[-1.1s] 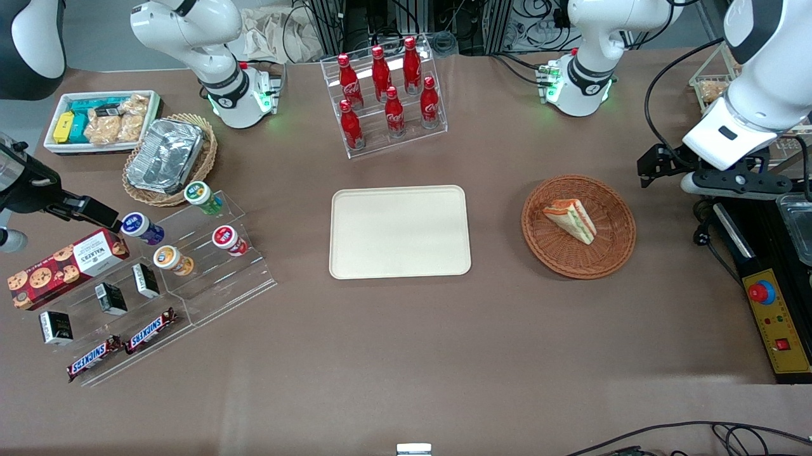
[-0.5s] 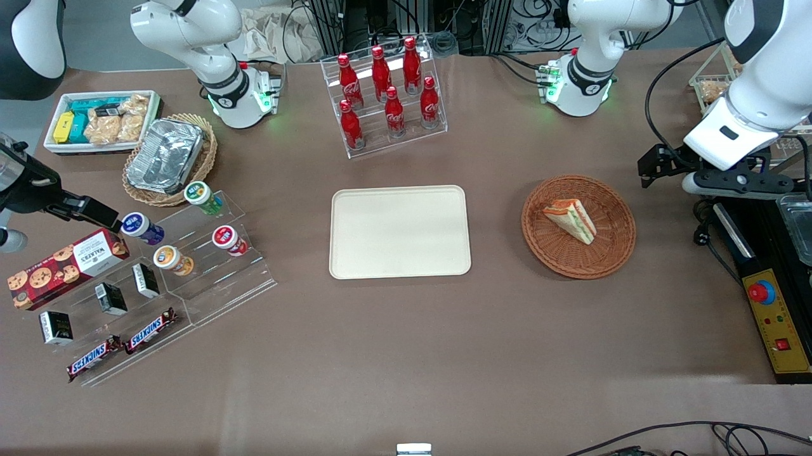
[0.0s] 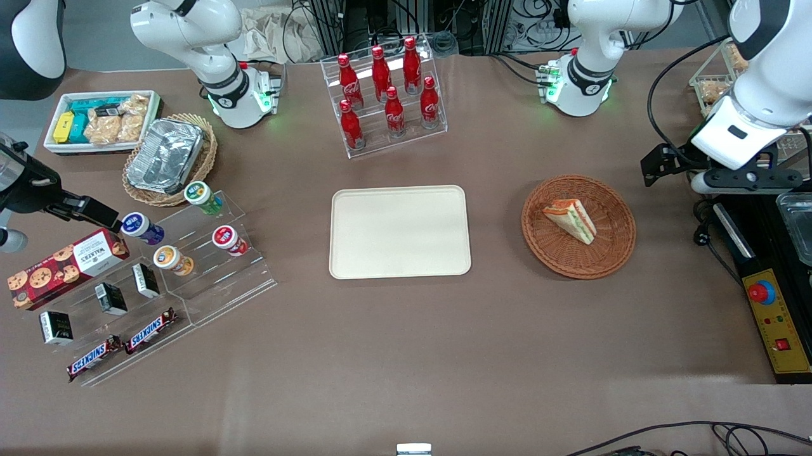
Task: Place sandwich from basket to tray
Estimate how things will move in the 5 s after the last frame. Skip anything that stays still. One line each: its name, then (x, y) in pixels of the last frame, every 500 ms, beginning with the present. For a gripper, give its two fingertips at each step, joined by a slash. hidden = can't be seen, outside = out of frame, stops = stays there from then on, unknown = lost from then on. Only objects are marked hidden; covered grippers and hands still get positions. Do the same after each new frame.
wrapped triangular sandwich: (571, 219) (571, 219) (571, 219) (571, 219) (571, 219) (571, 219) (571, 219) (571, 219) (571, 219) (568, 217) (556, 207)
gripper: (648, 182)/(697, 182) (649, 171)/(696, 162) (644, 173)/(683, 152) (617, 178)/(650, 152) (600, 196)/(626, 168) (581, 215)/(602, 186) (573, 220)/(593, 193) (569, 227)/(588, 201) (565, 229)/(582, 205) (570, 223)/(576, 214) (578, 191)/(583, 185)

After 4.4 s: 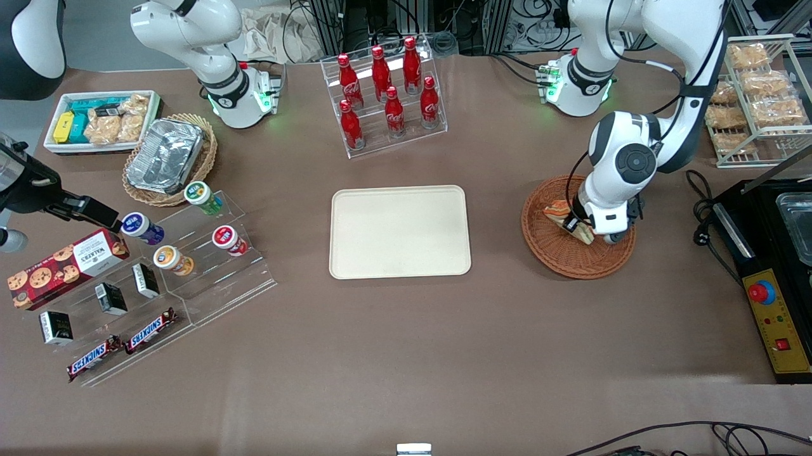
wrapped triangular sandwich: (571, 219) (559, 209) (547, 199) (522, 195) (471, 208) (451, 219) stops
gripper: (569, 224)/(576, 213) (575, 198)/(580, 192) (566, 182)/(573, 177) (514, 179)/(522, 177) (464, 195)/(472, 195) (446, 205)/(453, 207) (444, 208)/(454, 209) (437, 213)/(470, 215) (477, 213)/(520, 207) (543, 218)/(589, 214) (629, 185)/(676, 182)

